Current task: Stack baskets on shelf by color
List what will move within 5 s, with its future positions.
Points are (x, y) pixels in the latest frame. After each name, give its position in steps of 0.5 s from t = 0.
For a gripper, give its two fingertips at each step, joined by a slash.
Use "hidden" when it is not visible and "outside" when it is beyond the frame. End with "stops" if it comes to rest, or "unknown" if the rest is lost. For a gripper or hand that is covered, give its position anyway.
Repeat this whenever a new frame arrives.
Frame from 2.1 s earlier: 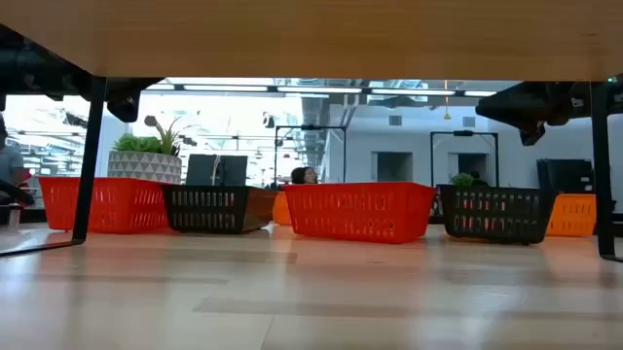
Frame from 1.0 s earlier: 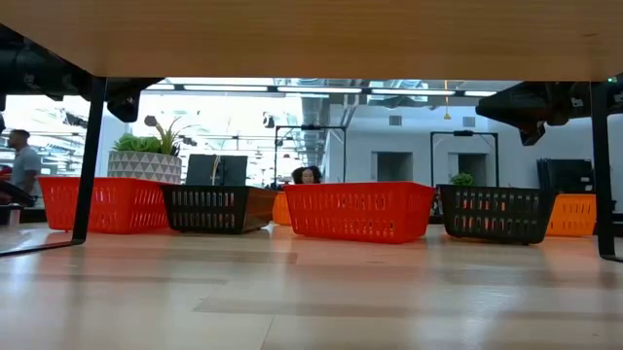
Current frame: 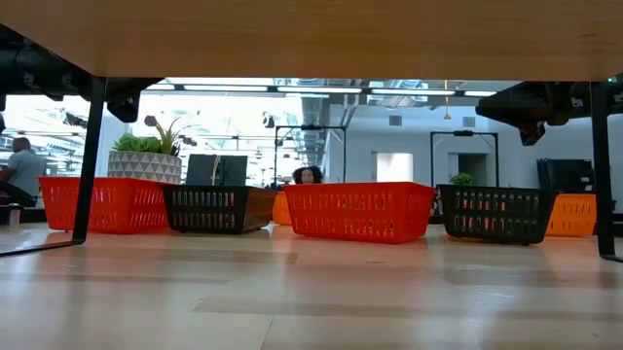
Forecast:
left gripper: (166, 77)/(166, 74) (168, 79)/(168, 76) (173, 87)/(172, 83) (174, 91)/(173, 87) (165, 49)/(164, 41) outside outside outside outside outside outside
right gripper: (475, 111)/(479, 102) (475, 111)/(478, 102) (475, 112)/(478, 102) (476, 114)/(477, 101) (477, 87)/(477, 70) outside outside (392, 109)/(402, 112) (370, 175)/(383, 175) (373, 207)/(386, 207) (378, 204)/(385, 204)

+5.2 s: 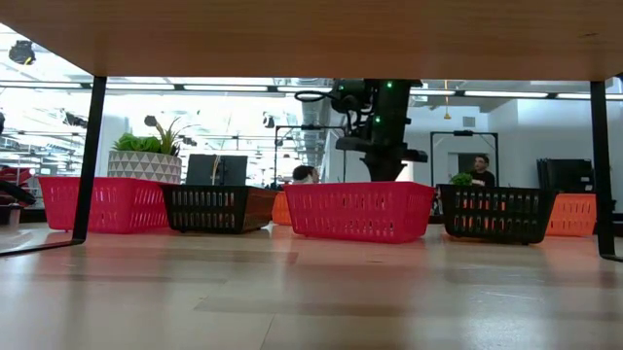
black plastic basket: hidden (372, 179) (360, 82) hidden hidden hidden hidden hidden hidden hidden hidden
right gripper: (380, 202)/(385, 202) (372, 153)/(376, 153) (364, 55)/(368, 55) outside outside outside outside outside outside outside outside

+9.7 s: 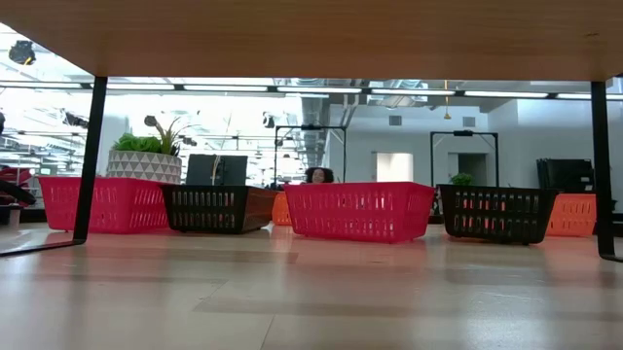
right gripper: outside outside (509, 117)/(545, 128) (512, 177)/(553, 182) (518, 208)/(542, 213) (524, 212)/(532, 214) outside outside outside outside outside

